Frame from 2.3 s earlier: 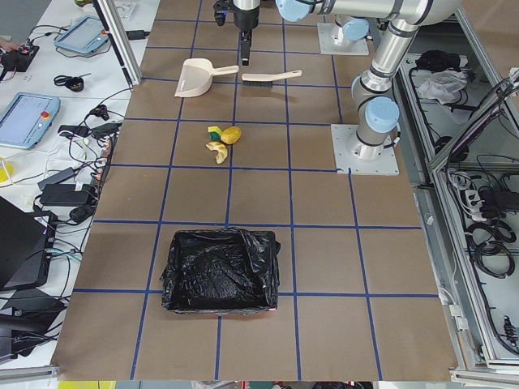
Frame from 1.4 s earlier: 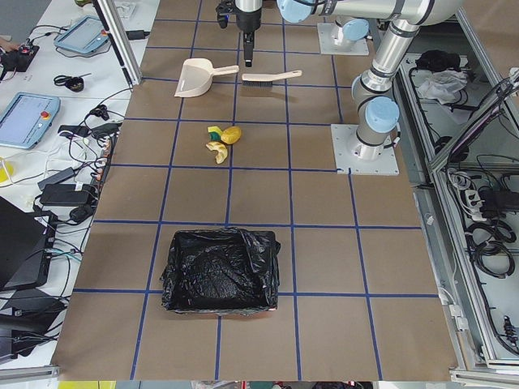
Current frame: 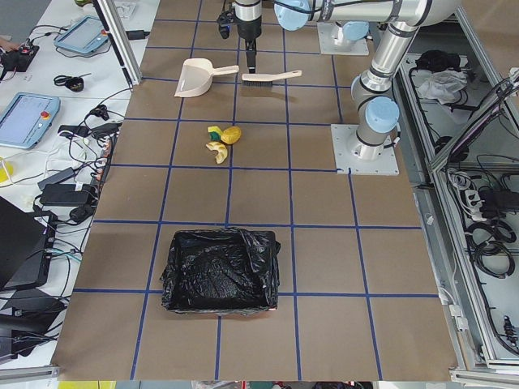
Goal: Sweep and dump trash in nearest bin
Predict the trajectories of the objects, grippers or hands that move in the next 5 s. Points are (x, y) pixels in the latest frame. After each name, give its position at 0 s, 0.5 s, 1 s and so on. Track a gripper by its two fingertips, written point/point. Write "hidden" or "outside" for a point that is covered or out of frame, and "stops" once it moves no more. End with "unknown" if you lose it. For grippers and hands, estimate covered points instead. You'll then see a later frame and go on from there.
robot's left gripper: (252, 73)/(251, 56) (252, 75)/(252, 58) (252, 77)/(251, 61) (242, 82)/(241, 66) (220, 84)/(221, 68) (199, 77)/(201, 62) (202, 73)/(204, 60) (212, 75)/(214, 62) (219, 74)/(222, 63) (225, 77)/(228, 66) (227, 77)/(228, 71)
robot's right gripper: outside outside outside outside (267, 13)/(266, 2) (286, 46)/(284, 34) (293, 75)/(292, 63) (296, 86)/(295, 74) (295, 85)/(294, 75) (293, 82)/(293, 76) (293, 81)/(293, 77)

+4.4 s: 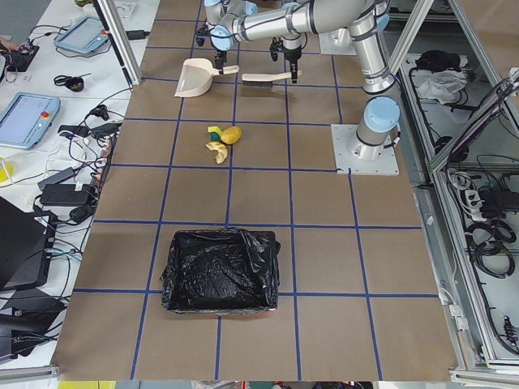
beige dustpan: (199, 77) (198, 75) (197, 73) (195, 74) (190, 80) (193, 90) (199, 102) (210, 127) (220, 152) (217, 162) (215, 173)
beige hand brush: (268, 78) (268, 75) (268, 72) (269, 69) (272, 64) (268, 70) (259, 83) hidden hidden hidden hidden
robot's left gripper: (224, 76)/(227, 65) (226, 78)/(229, 70) (227, 76)/(228, 72) (224, 73)/(226, 69) (217, 82)/(220, 78) (215, 94)/(221, 90) (216, 111)/(224, 108) (218, 139)/(226, 136) (214, 172)/(223, 171) (205, 197)/(215, 197) (207, 210)/(216, 210)
robot's right gripper: (293, 82)/(293, 76) (293, 81)/(293, 77) (293, 79)/(293, 75) (293, 77)/(295, 73) (293, 77)/(296, 74) (288, 79)/(291, 76) (274, 94)/(278, 91) (270, 111)/(274, 108) (268, 118)/(272, 115) (268, 128)/(272, 124) (270, 137)/(274, 134)

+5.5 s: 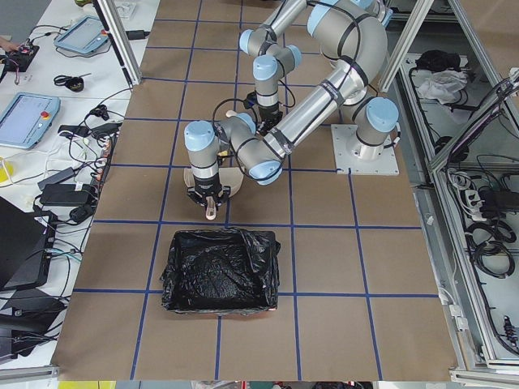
beige dustpan: (213, 183) (214, 182) (215, 181) (217, 180) (217, 180) (216, 179) (215, 178) (214, 175) (213, 172) (216, 174) (219, 177)
beige hand brush: hidden hidden hidden hidden hidden hidden hidden hidden (227, 122) (238, 108) (252, 92)
golden bread roll: hidden hidden hidden (230, 156) (226, 171) (227, 176) (228, 178) (227, 176) (226, 173) (230, 175) (236, 178)
robot's left gripper: (208, 209)/(217, 209) (207, 206)/(216, 206) (207, 205)/(215, 205) (206, 205)/(215, 206) (206, 206)/(215, 206) (206, 207)/(215, 207) (206, 206)/(215, 206) (205, 203)/(213, 203) (205, 198)/(213, 199) (209, 201)/(218, 201) (217, 206)/(227, 206)
robot's right gripper: (269, 141)/(273, 138) (268, 147)/(271, 143) (266, 150)/(268, 146) (269, 151)/(270, 147) (267, 155)/(266, 151) (268, 155)/(266, 152) (273, 153)/(271, 149) (270, 141)/(268, 137) (255, 109)/(255, 105) (263, 76)/(263, 72) (285, 67)/(285, 63)

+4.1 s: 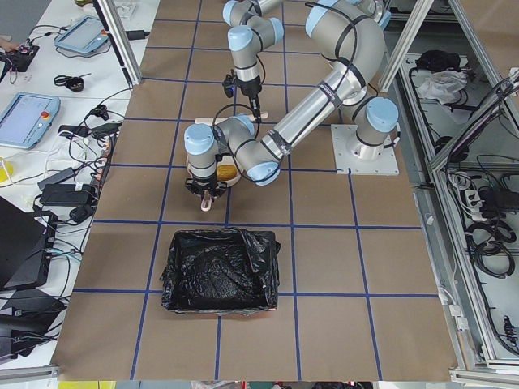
beige dustpan: (212, 172) (216, 175) (220, 177) (224, 180) (219, 208) (213, 237) (208, 261) (204, 275) (199, 289) (197, 294) (196, 287)
beige hand brush: (227, 122) (241, 105) (255, 89) (268, 72) (269, 74) stops
yellow-green sponge: hidden hidden hidden hidden hidden hidden hidden hidden (226, 271) (227, 277) (229, 284)
golden bread roll: (225, 173) (231, 176) (237, 179) (242, 182) hidden hidden hidden hidden (244, 256) (244, 260) (244, 263)
curved croissant piece: hidden hidden hidden (200, 162) (197, 193) (195, 223) (193, 246) hidden hidden hidden (213, 266)
robot's left gripper: (205, 198)/(214, 198) (210, 202)/(220, 203) (218, 207)/(228, 207) (218, 221)/(229, 221) (210, 258)/(222, 257) (210, 292)/(223, 291) (205, 315)/(218, 314) (194, 339)/(209, 339) (187, 339)/(202, 341) (179, 315)/(194, 318) (179, 307)/(194, 310)
robot's right gripper: (255, 101)/(255, 98) (266, 72)/(266, 69) (288, 67)/(288, 64) (294, 74)/(294, 70) (296, 76)/(296, 72) (296, 77)/(296, 73) (295, 78)/(295, 75) (293, 80)/(293, 76) (290, 82)/(291, 72) (279, 74)/(279, 62) (264, 41)/(264, 28)

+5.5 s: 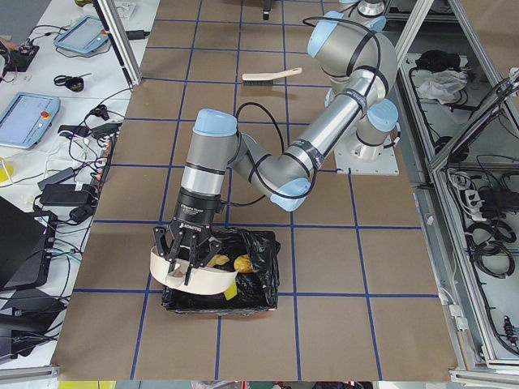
beige dustpan: (193, 275) (193, 245) (193, 215) (193, 185) (194, 179) (190, 157) (185, 126) (180, 97) (177, 78) (181, 73) (187, 73)
robot's left gripper: (171, 281)/(186, 284) (200, 258)/(213, 257) (228, 230)/(237, 223) (232, 200)/(238, 193) (231, 193)/(237, 185) (223, 160)/(227, 153) (216, 120)/(219, 115) (217, 94)/(219, 89) (211, 78)/(213, 73) (212, 64)/(214, 59) (221, 66)/(223, 61)
robot's right gripper: (265, 21)/(264, 8) (258, 8)/outside outside outside outside stops

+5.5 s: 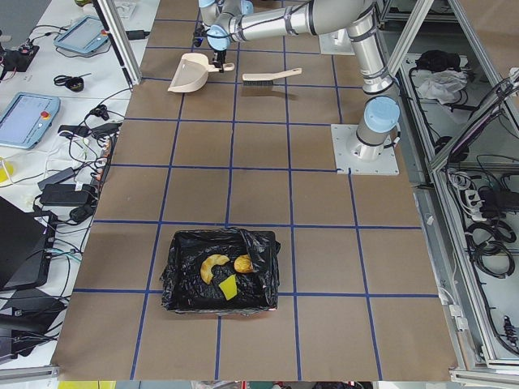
beige dustpan: (192, 72) (194, 75) (196, 77) (197, 77) stops
robot's left gripper: (222, 73)/(224, 68) (224, 74)/(225, 69) (226, 74)/(227, 69) (227, 75)/(228, 70) (227, 74)/(228, 69) (229, 72)/(230, 68) (228, 74)/(229, 63) (226, 67)/(228, 54) (227, 64)/(228, 51) (234, 58)/(234, 44) (246, 49)/(246, 34)

